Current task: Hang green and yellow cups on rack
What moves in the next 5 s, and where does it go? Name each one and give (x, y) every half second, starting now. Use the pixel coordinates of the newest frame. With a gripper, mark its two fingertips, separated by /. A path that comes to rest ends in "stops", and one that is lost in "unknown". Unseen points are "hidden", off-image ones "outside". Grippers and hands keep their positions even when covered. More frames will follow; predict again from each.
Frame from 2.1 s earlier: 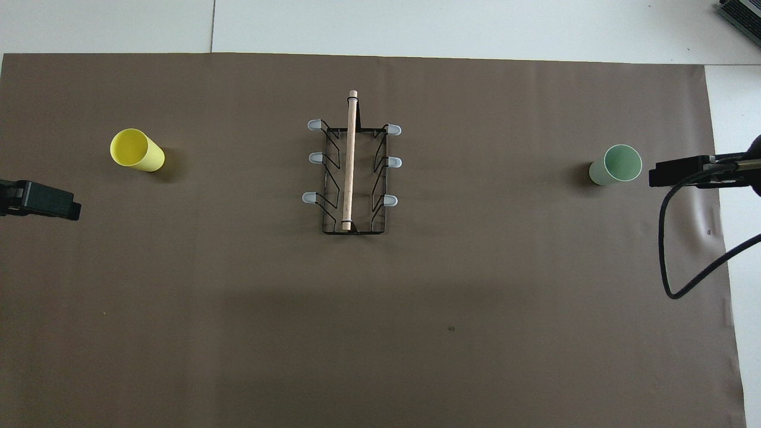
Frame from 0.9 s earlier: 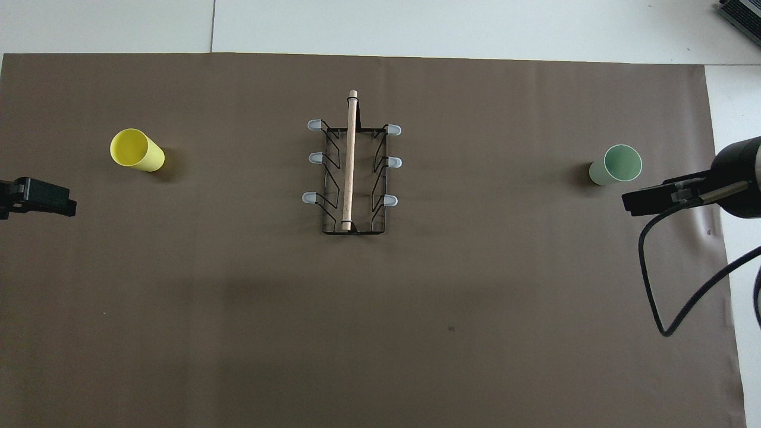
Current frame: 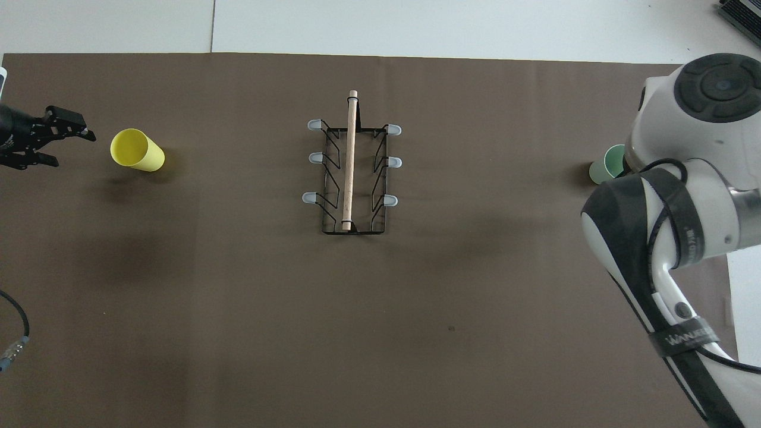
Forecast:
yellow cup: (138, 150) (138, 150) (138, 150) (138, 150) (138, 150) (138, 150) (138, 150) (140, 152) (135, 147) (119, 133) (115, 115)
green cup: (616, 165) hidden (616, 165) (616, 165) (616, 165) (624, 163) (635, 162) (640, 161) (636, 160) (607, 165) (556, 168)
robot's left gripper: (89, 136)/(55, 161) (109, 126)/(100, 166) (112, 124)/(119, 167) (109, 128)/(124, 168) (112, 129)/(129, 169) (118, 134)/(133, 174) (132, 133)/(145, 173) (141, 136)/(152, 174) (145, 136)/(153, 166) (124, 112)/(129, 144) (119, 96)/(115, 124)
robot's right gripper: (660, 163)/(613, 197) (621, 137)/(598, 182) (581, 139)/(577, 182) (573, 147)/(580, 186) (586, 148)/(600, 186) (607, 148)/(623, 184) (627, 152)/(639, 177) (626, 151)/(639, 174) (624, 146)/(632, 172) (595, 156)/(591, 185) (552, 152)/(539, 183)

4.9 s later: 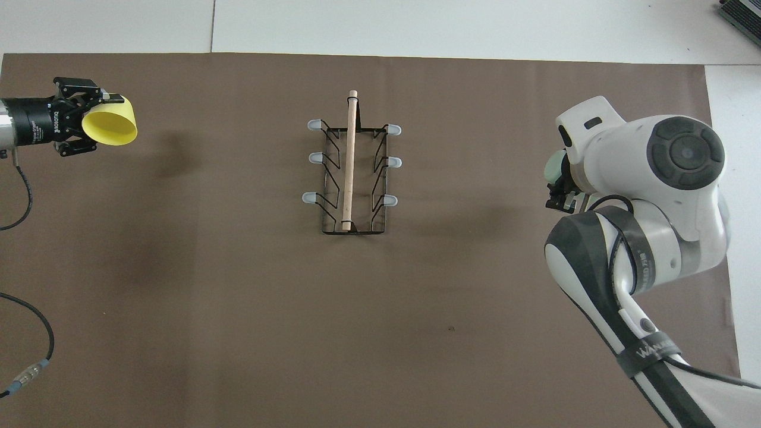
yellow cup: (111, 120) (126, 103) (156, 109) (210, 127) (255, 148) (263, 158) (262, 162) (269, 165) (275, 169) (280, 172) (286, 175)
green cup: (565, 170) (535, 164) (525, 152) (489, 160) (428, 186) (420, 192) (416, 190) (407, 191) (399, 194) (391, 198) (384, 202)
robot's left gripper: (119, 99)/(117, 128) (136, 81)/(129, 110) (158, 85)/(140, 113) (217, 103)/(191, 130) (256, 120)/(229, 146) (265, 137)/(238, 162) (261, 141)/(232, 165) (281, 150)/(252, 173) (295, 164)/(265, 185) (302, 171)/(270, 189) (303, 168)/(271, 185)
robot's right gripper: (564, 156)/(553, 186) (524, 146)/(507, 179) (509, 129)/(492, 161) (476, 136)/(458, 165) (419, 161)/(398, 186) (413, 170)/(391, 194) (410, 168)/(389, 191) (396, 170)/(374, 192) (392, 173)/(371, 195) (392, 175)/(372, 196) (377, 182)/(358, 202)

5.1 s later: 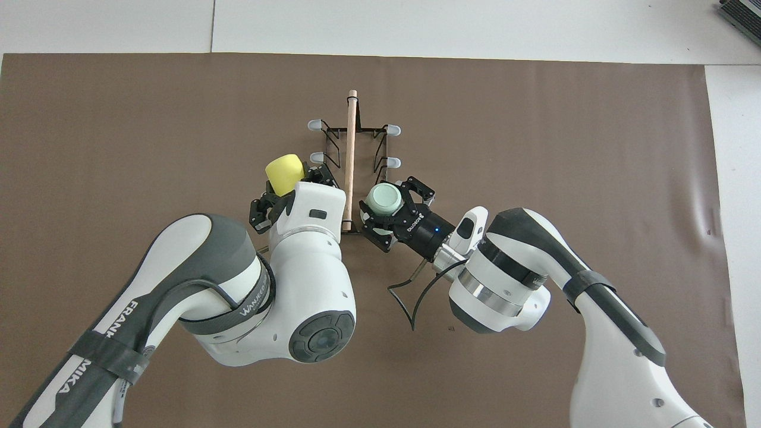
yellow cup: (287, 176) (287, 167) (281, 161) (295, 174) (301, 183) (314, 196) hidden (320, 202) stops
robot's left gripper: (304, 167)/(272, 184) (304, 159)/(272, 177) (296, 151)/(265, 169) (311, 163)/(280, 181) (317, 173)/(286, 191) (320, 171)/(276, 197) (313, 156)/(268, 186) (257, 120)/(207, 152) (172, 117)/(118, 140) (122, 160)/(64, 163) (88, 208)/(21, 201)
robot's right gripper: (377, 182)/(358, 202) (385, 182)/(358, 209) (395, 180)/(363, 209) (400, 171)/(368, 201) (400, 171)/(368, 201) (406, 171)/(371, 201) (421, 163)/(385, 197) (451, 133)/(419, 173) (496, 99)/(470, 145) (541, 98)/(527, 150) (601, 124)/(590, 177)

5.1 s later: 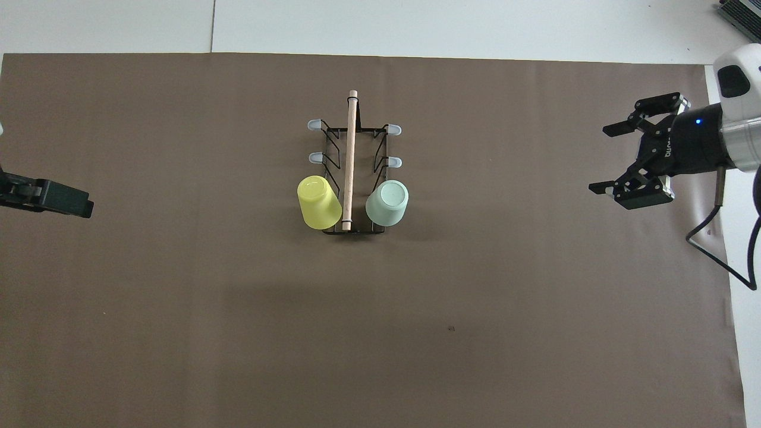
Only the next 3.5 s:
robot's right gripper: (606, 133)/(593, 185) (642, 197)/(603, 234) (688, 256)/(623, 272) (712, 225)/(648, 234) (700, 205)/(640, 206) (705, 202)/(644, 201) (699, 199)/(639, 199) (694, 198)/(634, 199)

